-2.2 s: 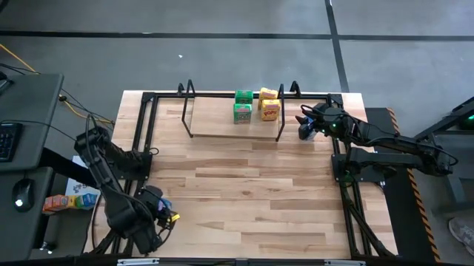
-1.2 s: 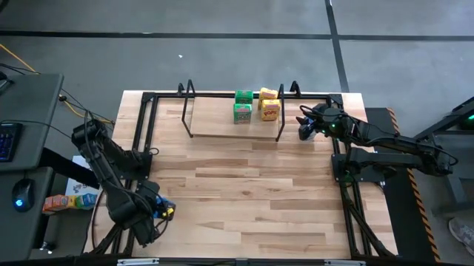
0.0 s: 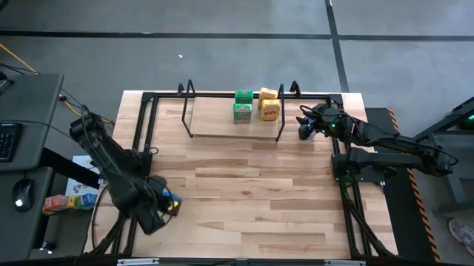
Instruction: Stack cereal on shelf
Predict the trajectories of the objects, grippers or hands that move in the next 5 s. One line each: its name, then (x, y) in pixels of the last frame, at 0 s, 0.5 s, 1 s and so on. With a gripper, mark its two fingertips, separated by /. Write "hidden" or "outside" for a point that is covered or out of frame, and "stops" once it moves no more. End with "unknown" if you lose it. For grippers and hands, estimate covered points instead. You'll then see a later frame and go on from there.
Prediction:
blue cereal box: (169, 201) (189, 154) (208, 108) (206, 103) (208, 106) stops
robot's left gripper: (163, 201)/(169, 203) (187, 134)/(192, 138) (203, 103)/(206, 108) (203, 97)/(204, 103) (206, 102)/(206, 108) (209, 99)/(209, 106) (210, 98)/(210, 107) (209, 89)/(210, 99) (217, 87)/(220, 96) (215, 96)/(216, 106) (195, 110)/(194, 120)
robot's right gripper: (296, 117)/(302, 113) (296, 117)/(302, 112) (294, 117)/(300, 112) (294, 117)/(300, 112) (294, 117)/(300, 112) (294, 117)/(300, 112) (294, 117)/(300, 112) (294, 117)/(300, 112) (293, 115)/(299, 110) (292, 113)/(298, 108) (313, 110)/(322, 106)

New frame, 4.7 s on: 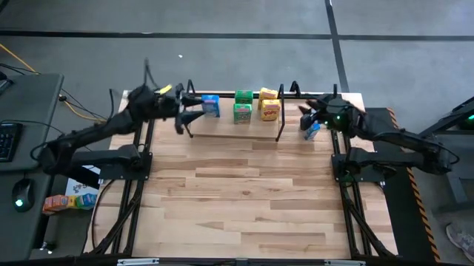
blue cereal box: (310, 130) (310, 130) (310, 130) (309, 127) (309, 113) (308, 99) (298, 86) (232, 125) (222, 122) (227, 123) (227, 123)
robot's left gripper: (206, 101)/(207, 111) (195, 113)/(193, 123) (194, 113)/(192, 123) (194, 113)/(192, 123) (194, 114)/(192, 123) (194, 114)/(192, 123) (193, 112)/(191, 121) stops
robot's right gripper: (298, 107)/(304, 103) (309, 114)/(317, 111) (310, 119)/(321, 114) (306, 123)/(319, 118) (305, 128)/(315, 123) (311, 126)/(315, 124) (302, 89)/(306, 86) (238, 127)/(239, 122) (226, 125)/(228, 120) (232, 126)/(233, 122) (230, 127)/(232, 121)

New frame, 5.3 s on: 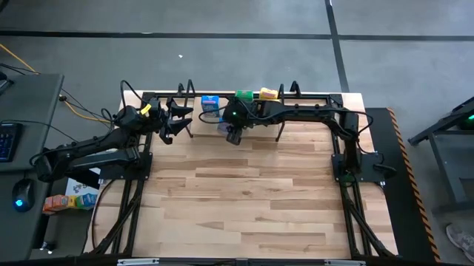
blue cereal box: (226, 123) (224, 123) (224, 123) (224, 124) (223, 124) (220, 123) (217, 123) (215, 123) (215, 122) stops
robot's right gripper: (227, 128)/(229, 121) (220, 124)/(223, 115) (232, 123)/(234, 113) (237, 129)/(237, 128) (231, 126)/(231, 126) (228, 124)/(228, 124) (224, 120)/(224, 120) (228, 126)/(228, 126) (224, 129)/(224, 129) (223, 126)/(223, 126) (220, 121)/(220, 121)

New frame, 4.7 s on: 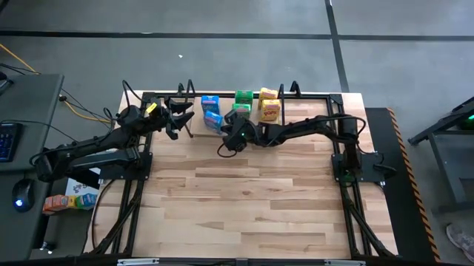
robot's left gripper: (193, 104)/(194, 112) (193, 104)/(194, 112) (194, 106)/(195, 115) (196, 111)/(197, 119) (192, 127)/(192, 127) (194, 145)/(194, 145) (191, 148)/(191, 148) (191, 148)/(191, 148) (191, 148)/(191, 148) (187, 150)/(187, 150) (187, 153)/(187, 153)
robot's right gripper: (222, 127)/(222, 127) (222, 117)/(222, 117) (226, 123)/(226, 123) (267, 121)/(267, 121) (287, 122)/(287, 122) (283, 124)/(283, 124) (297, 133)/(297, 133) (295, 145)/(295, 145) (293, 150)/(293, 150) (293, 151)/(293, 151) (298, 151)/(298, 151)

